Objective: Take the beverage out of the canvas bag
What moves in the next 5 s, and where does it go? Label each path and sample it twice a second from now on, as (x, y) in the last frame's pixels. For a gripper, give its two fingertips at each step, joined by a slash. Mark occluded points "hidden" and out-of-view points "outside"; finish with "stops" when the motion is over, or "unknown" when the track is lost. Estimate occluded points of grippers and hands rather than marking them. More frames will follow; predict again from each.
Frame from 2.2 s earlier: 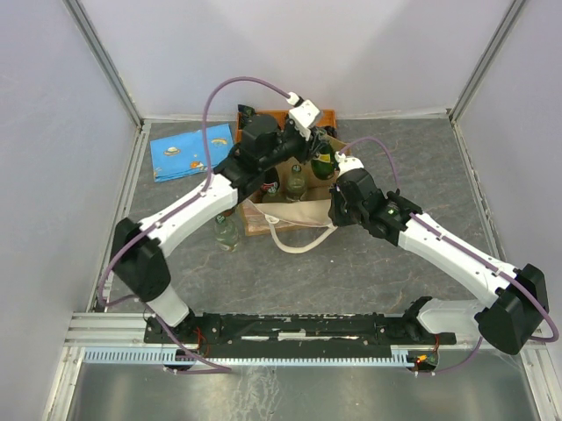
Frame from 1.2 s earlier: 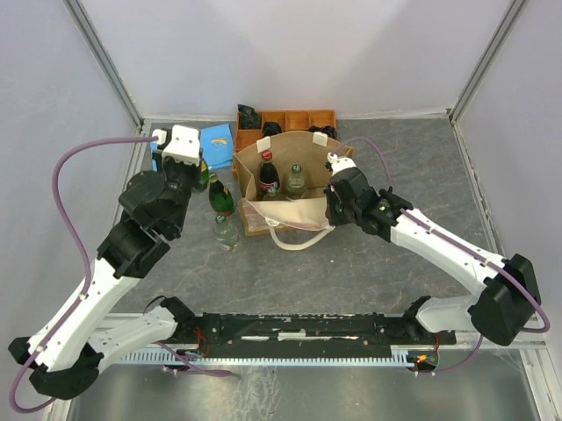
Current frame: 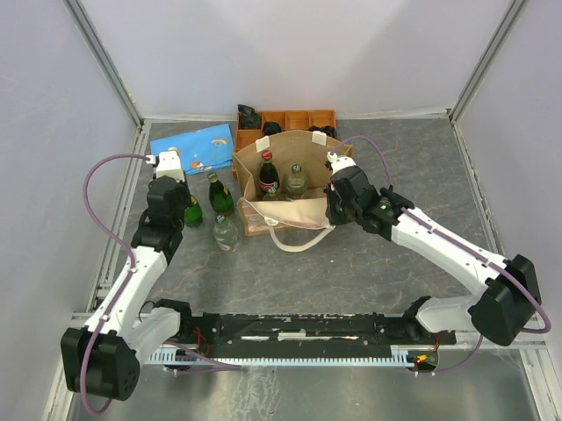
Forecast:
robot's left gripper: (173, 185)/(182, 184) (183, 186)/(191, 186) (180, 186)/(199, 185) (169, 166)/(200, 165) (249, 140)/(277, 156) (274, 157)/(299, 174) (262, 170)/(288, 183) (261, 178)/(287, 190) (264, 183)/(288, 195) (268, 190)/(285, 197) (274, 190)/(281, 193)

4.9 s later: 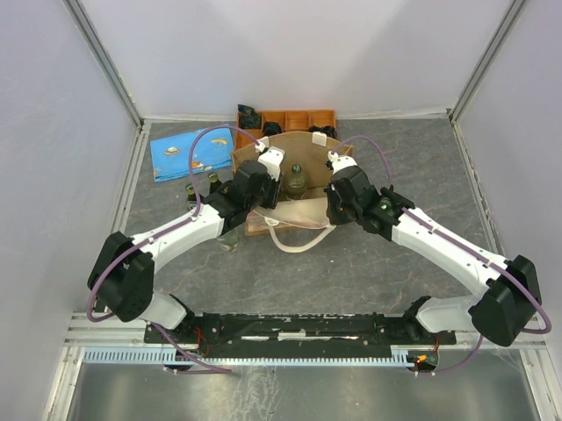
clear glass bottle: hidden (278, 189) (269, 177) (215, 167) hidden (195, 246) (196, 243) (199, 235) stops
robot's left gripper: (274, 190)/(281, 193) (280, 178)/(288, 182) (264, 150)/(273, 155) (199, 146)/(210, 148) (172, 190)/(182, 190) (187, 227)/(196, 227) (186, 228)/(194, 226) (182, 218)/(202, 214) (172, 202)/(203, 195) (235, 136)/(266, 144) (279, 147)/(304, 159)

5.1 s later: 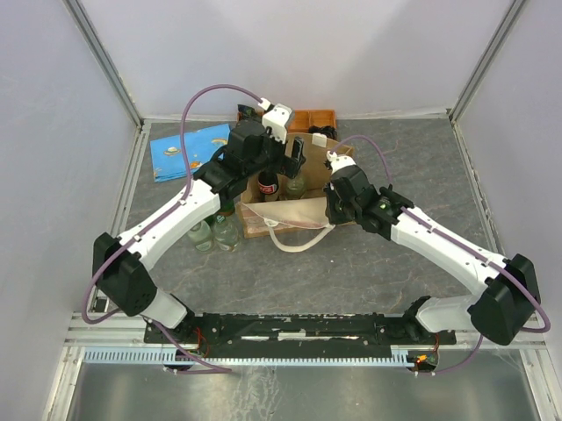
clear glass bottle: (296, 182) (296, 182) (296, 182) (296, 182) (297, 182) (301, 178) (294, 165) (252, 194) (235, 233) (241, 250) (243, 252)
robot's left gripper: (280, 147)/(304, 159) (298, 157)/(317, 167) (293, 165)/(314, 175) (294, 170)/(309, 178) (302, 170)/(309, 174) (306, 173)/(313, 178) (294, 138)/(302, 144) (236, 160)/(246, 166) (236, 220)/(244, 225) (237, 230)/(245, 234) (238, 232)/(246, 236)

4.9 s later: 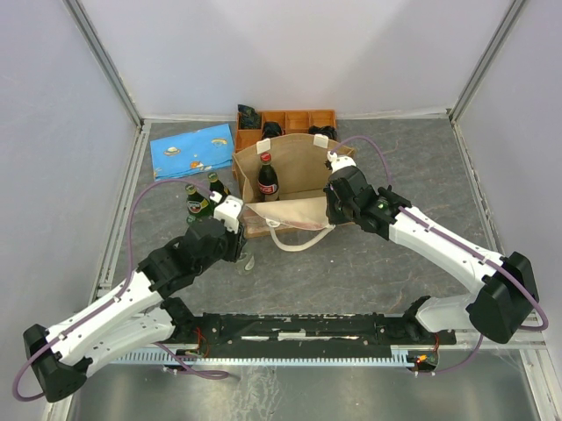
cola bottle with red cap: (268, 178) (268, 178) (268, 178) (268, 178) (268, 178) (268, 178) (268, 178) (268, 178) (264, 177) (252, 167) (244, 163)
robot's left gripper: (237, 235)/(245, 238) (241, 233)/(249, 236) (233, 223)/(258, 232) (238, 161)/(268, 174) (274, 154)/(293, 165) (254, 148)/(276, 154) (260, 159)/(279, 164) (266, 164)/(278, 167) (263, 161)/(274, 165) (237, 132)/(251, 136) (228, 139)/(241, 144)
robot's right gripper: (328, 212)/(329, 212) (328, 212)/(329, 212) (328, 212)/(329, 212) (328, 212)/(329, 212) (328, 211)/(329, 211) (328, 210)/(329, 210) (328, 210)/(329, 210) (328, 210)/(329, 210) (328, 210)/(329, 210) (334, 206)/(334, 206) (352, 198)/(352, 198)

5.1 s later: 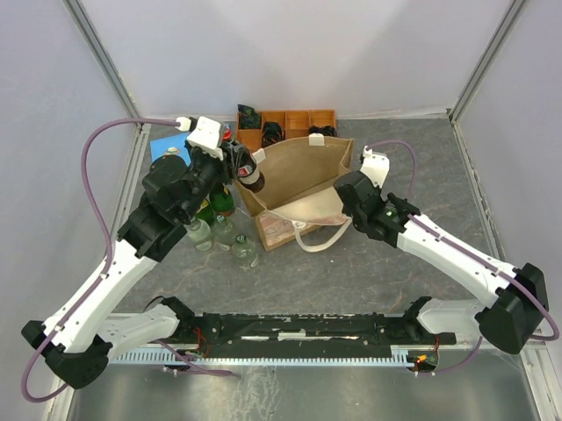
cola bottle with red cap: (244, 163) (226, 149) (233, 146) (248, 153) (255, 166) (256, 175) (256, 190) (254, 192) stops
tan canvas bag: (297, 190) (312, 188) (331, 178) (340, 173) (344, 177) stops
robot's left gripper: (228, 138)/(241, 143) (216, 114)/(231, 120) (227, 112)/(240, 118) (244, 121)/(256, 127) (251, 139)/(262, 144) (255, 150)/(265, 155) (255, 168)/(265, 173) (249, 173)/(258, 176) (249, 172)/(258, 174) (243, 168)/(259, 171) (227, 159)/(259, 164)
robot's right gripper: (355, 198)/(355, 198) (365, 202)/(365, 202) (381, 198)/(381, 198) (385, 197)/(385, 197) (373, 195)/(397, 202) (366, 194)/(400, 200) (368, 177)/(403, 182) (368, 170)/(403, 174) (367, 159)/(404, 162) stops

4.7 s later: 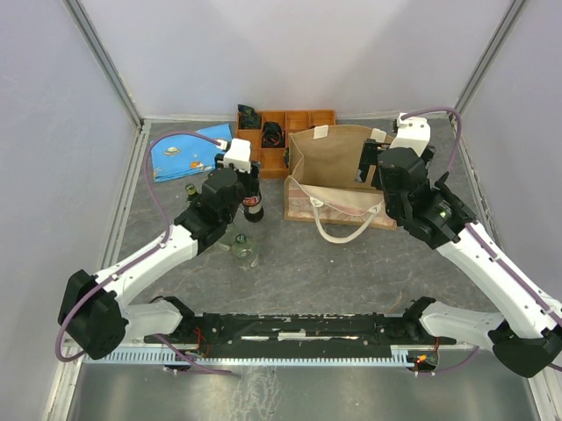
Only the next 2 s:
robot's left gripper: (238, 166)/(257, 170) (216, 140)/(250, 143) (132, 147)/(166, 135) (88, 198)/(116, 175) (76, 210)/(104, 183)
robot's right gripper: (366, 159)/(403, 163) (392, 150)/(429, 158) (455, 146)/(488, 167) (465, 155)/(495, 179) (464, 156)/(493, 180)

